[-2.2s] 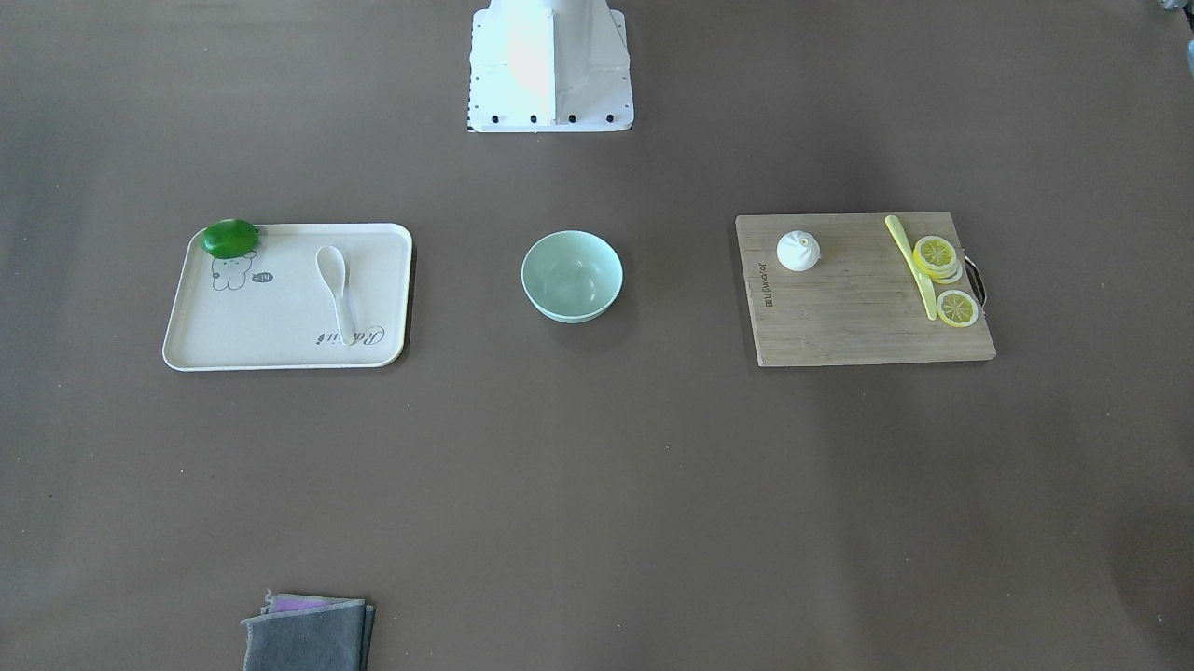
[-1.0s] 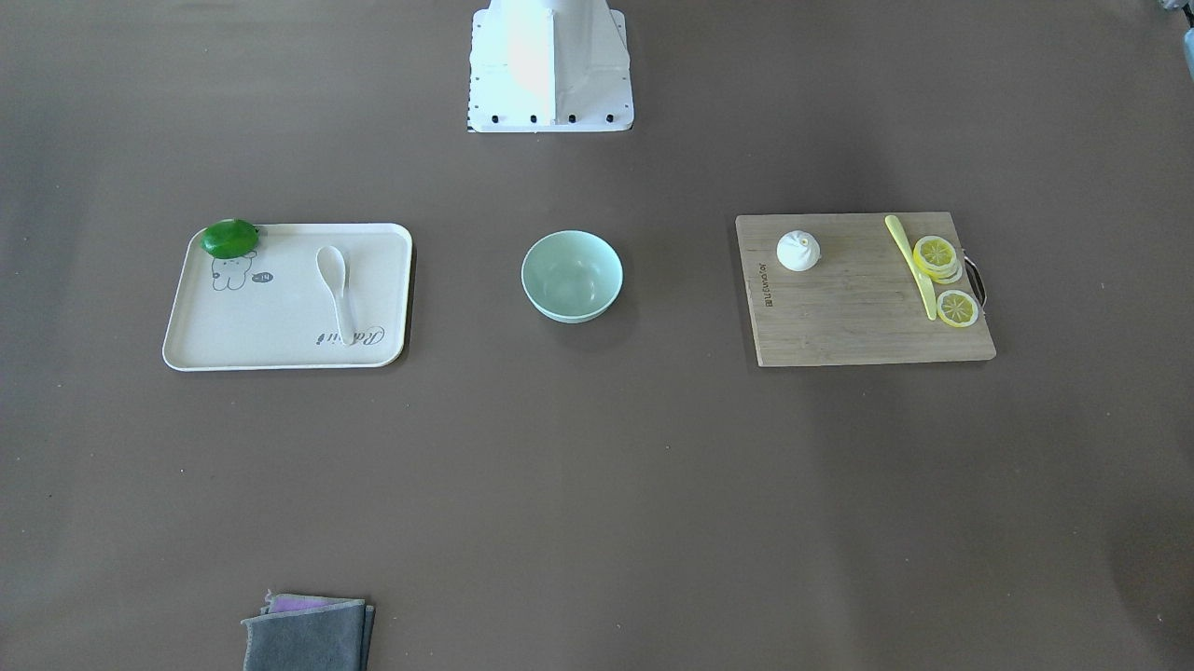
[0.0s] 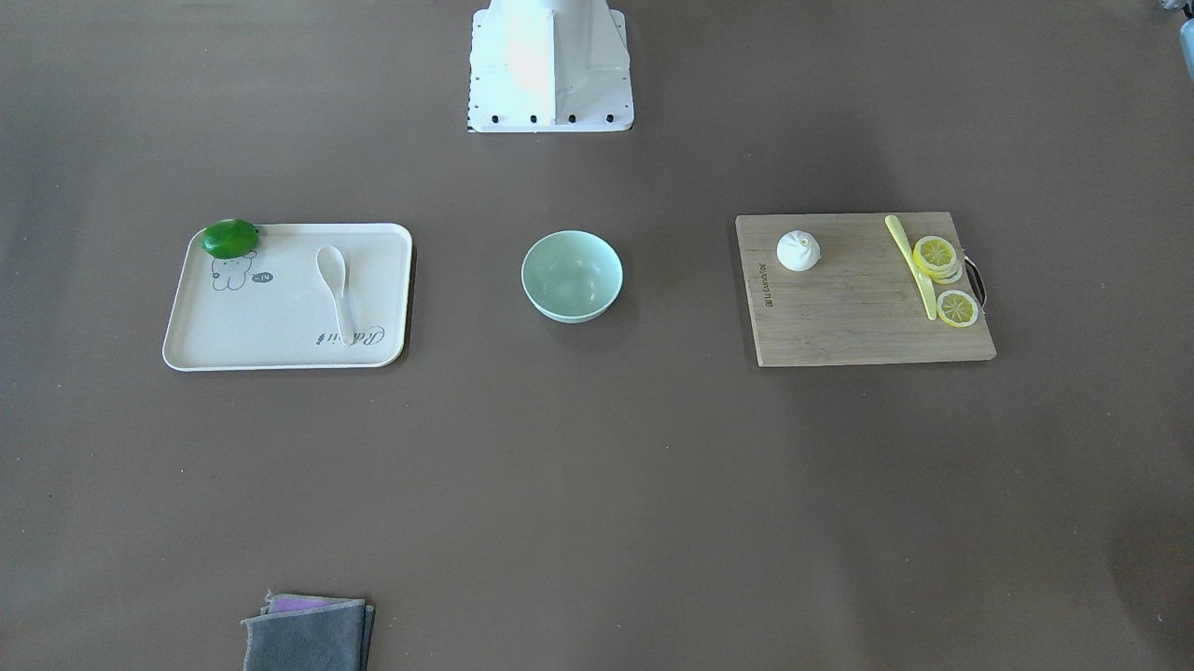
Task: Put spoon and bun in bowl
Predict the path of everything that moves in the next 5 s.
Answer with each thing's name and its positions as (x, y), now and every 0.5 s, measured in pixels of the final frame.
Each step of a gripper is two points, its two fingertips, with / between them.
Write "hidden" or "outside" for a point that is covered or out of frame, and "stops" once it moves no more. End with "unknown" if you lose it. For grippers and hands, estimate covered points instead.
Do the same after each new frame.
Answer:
white spoon: (336, 289) (336, 289) (336, 289) (336, 289) (336, 289) (336, 289) (336, 289) (336, 289) (387, 290) (461, 283) (535, 268)
robot's left gripper: outside outside/(1190, 244) (1175, 264)/(1105, 256) (1026, 274)/(960, 266) (978, 278)/(912, 270) (977, 280)/(911, 272) (977, 279)/(911, 271) (977, 279)/(911, 271) (972, 274)/(906, 266) (961, 266)/(896, 257) (895, 243)/(833, 232)
robot's right gripper: outside outside outside (206, 294)/(134, 316) (342, 287)/(281, 306) (360, 294)/(314, 309) (353, 301)/(333, 308) (350, 304)/(338, 308) (376, 310)/(364, 312) (474, 303)/(464, 300) (536, 279)/(527, 276)

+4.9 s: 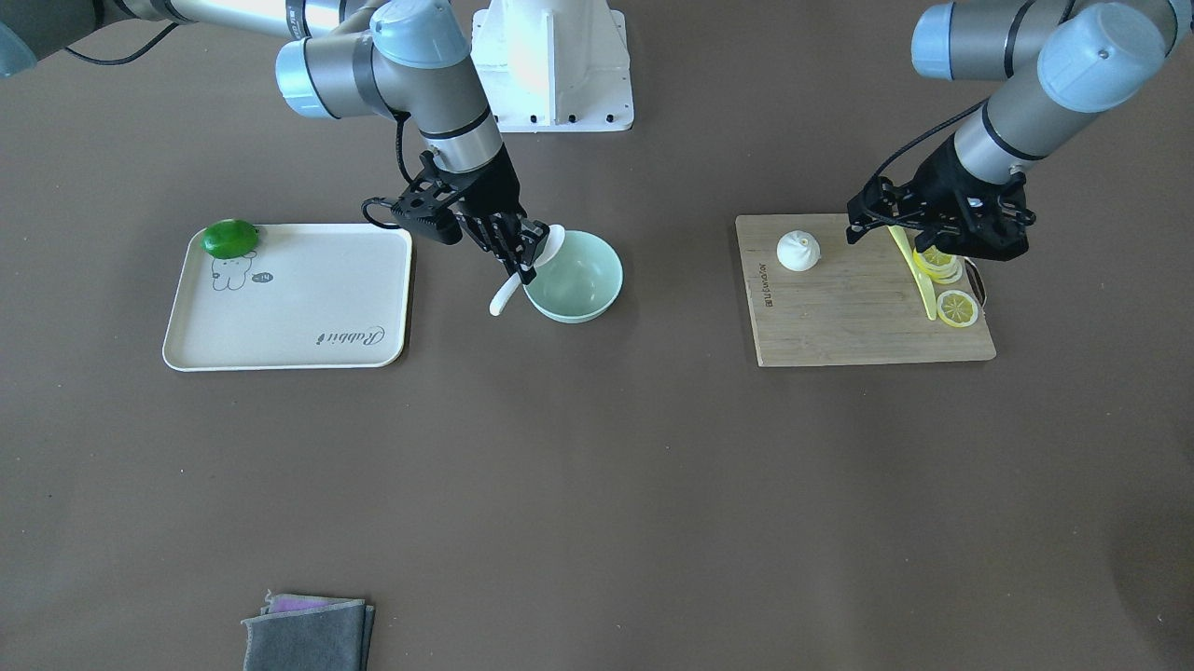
white spoon: (532, 265) (548, 279) (556, 286) (558, 287) stops
white bun: (798, 250) (798, 250) (798, 250) (798, 250) (798, 250) (738, 248) (664, 246) (606, 255) (586, 293) stops
robot's left gripper: (912, 250)/(849, 239) (866, 241)/(805, 229) (845, 246)/(788, 235) (829, 247)/(783, 238) (809, 247)/(785, 242) (778, 241)/(774, 240) (683, 220)/(679, 218) (609, 223)/(588, 218) (708, 236)/(643, 220) (905, 291)/(837, 269) (1190, 307)/(1110, 284)
robot's right gripper: (531, 282)/(521, 279) (538, 288)/(525, 284) (522, 284)/(475, 270) (479, 278)/(428, 263) (471, 281)/(419, 266) (458, 284)/(407, 269) (394, 283)/(341, 268) (355, 286)/(299, 272) (332, 290)/(277, 275) (219, 281)/(151, 274) (42, 273)/outside

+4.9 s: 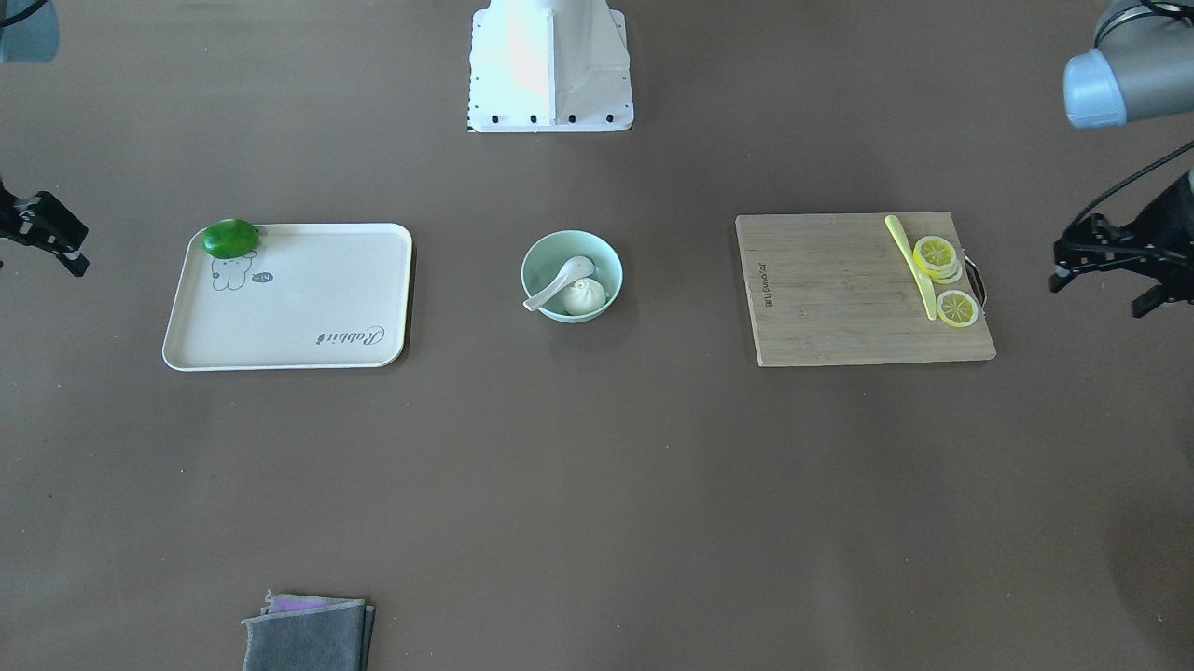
robot's left gripper: (1128, 314)/(1052, 289) outside outside outside outside outside outside outside outside outside outside
robot's right gripper: (83, 271)/(5, 273) outside outside outside outside outside outside outside outside outside outside

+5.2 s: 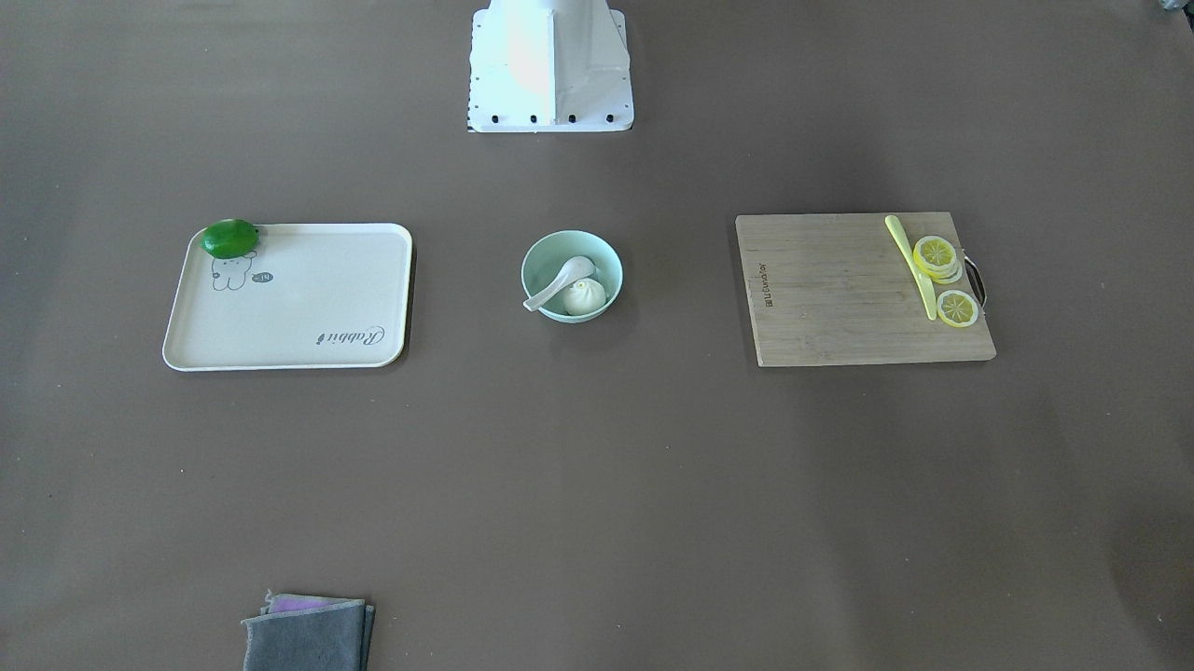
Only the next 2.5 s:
robot's left gripper: outside outside outside/(1186, 213) outside/(1184, 213) outside/(1190, 218) outside

